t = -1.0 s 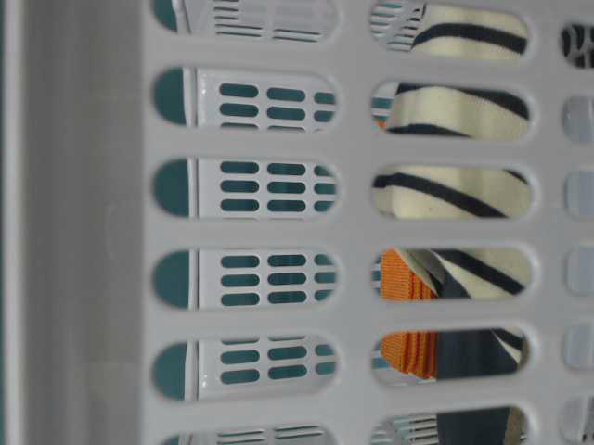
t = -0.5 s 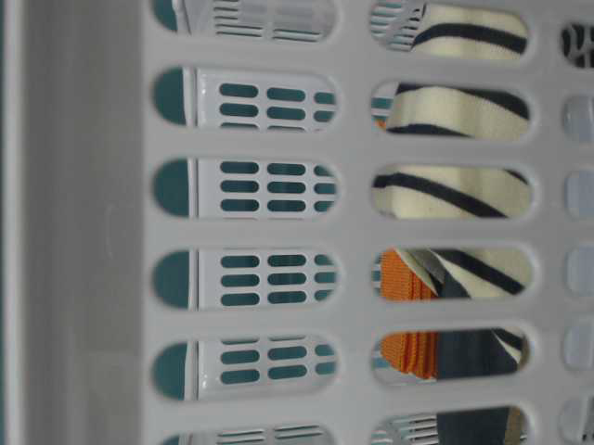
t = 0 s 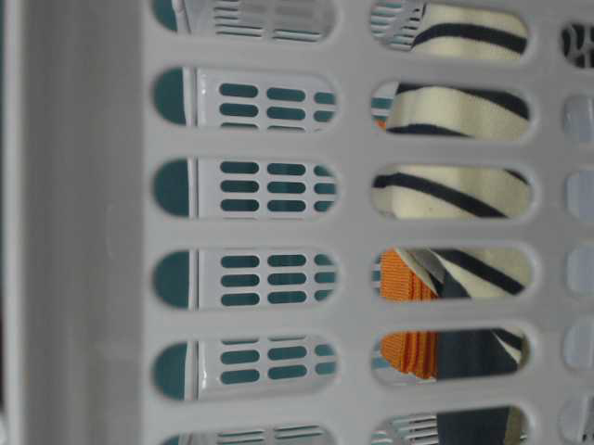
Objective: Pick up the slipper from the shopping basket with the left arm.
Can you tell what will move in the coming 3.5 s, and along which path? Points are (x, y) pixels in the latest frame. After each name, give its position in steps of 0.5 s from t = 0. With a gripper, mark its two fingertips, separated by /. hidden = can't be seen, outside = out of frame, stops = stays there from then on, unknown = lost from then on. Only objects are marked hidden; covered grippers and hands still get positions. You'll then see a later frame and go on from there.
cream and navy striped slipper: (469, 236) (471, 236) (480, 236) (417, 234) (153, 232) hidden hidden (156, 236)
black and white robot gripper: outside (304, 187)/(293, 229) (485, 176)/(469, 218) (475, 167)/(469, 182) outside outside outside outside

